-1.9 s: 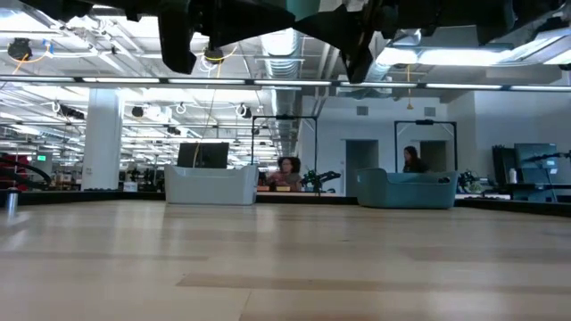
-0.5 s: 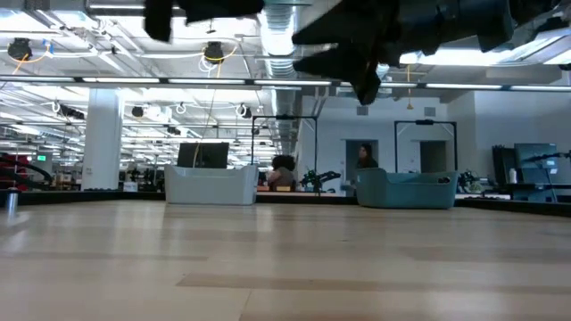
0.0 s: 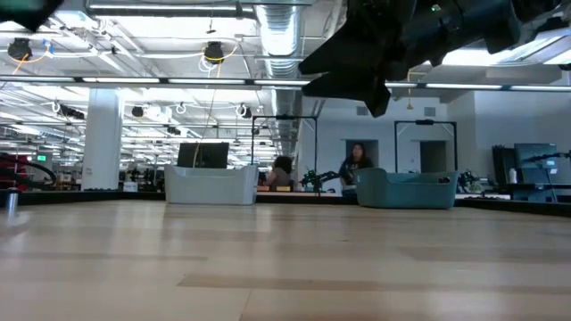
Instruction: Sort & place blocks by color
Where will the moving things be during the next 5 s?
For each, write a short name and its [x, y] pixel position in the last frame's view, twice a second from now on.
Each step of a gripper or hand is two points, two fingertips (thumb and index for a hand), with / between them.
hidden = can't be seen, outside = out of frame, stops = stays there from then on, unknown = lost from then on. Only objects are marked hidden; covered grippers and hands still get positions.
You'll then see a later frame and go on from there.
blue plastic bin: hidden hidden hidden [414, 177] [449, 173] [508, 165] [513, 158] [496, 158] [496, 168] [521, 190] hidden
small white plastic bin: hidden hidden hidden hidden [445, 165] [502, 152] [501, 143] [488, 142] [489, 150] [513, 171] hidden
hand on the left: outside outside outside outside [432, 162]/[434, 169] [484, 153]/[477, 169] [468, 143]/[467, 166] [458, 136]/[452, 155] [462, 141]/[453, 158] [489, 165]/[476, 183] outside
hand on the right: outside outside outside [431, 170]/[434, 177] outside outside [553, 136]/[558, 155] [540, 140]/[545, 165] [533, 143]/[536, 171] outside outside
robot's left gripper: outside outside [58, 60]/outside [228, 31]/[220, 18] [250, 43]/[250, 37] [244, 67]/[244, 63] [226, 81]/[227, 77] [196, 78]/[196, 72] [184, 67]/[184, 61] [158, 69]/[158, 64] [158, 85]/[158, 85]
robot's right gripper: [298, 69]/[302, 91] [293, 80]/[301, 102] [305, 39]/[309, 55] outside outside [422, 43]/[420, 45] [443, 39]/[441, 42] [458, 63]/[455, 66] [456, 75]/[453, 77] [456, 76]/[454, 78] [450, 85]/[448, 86]

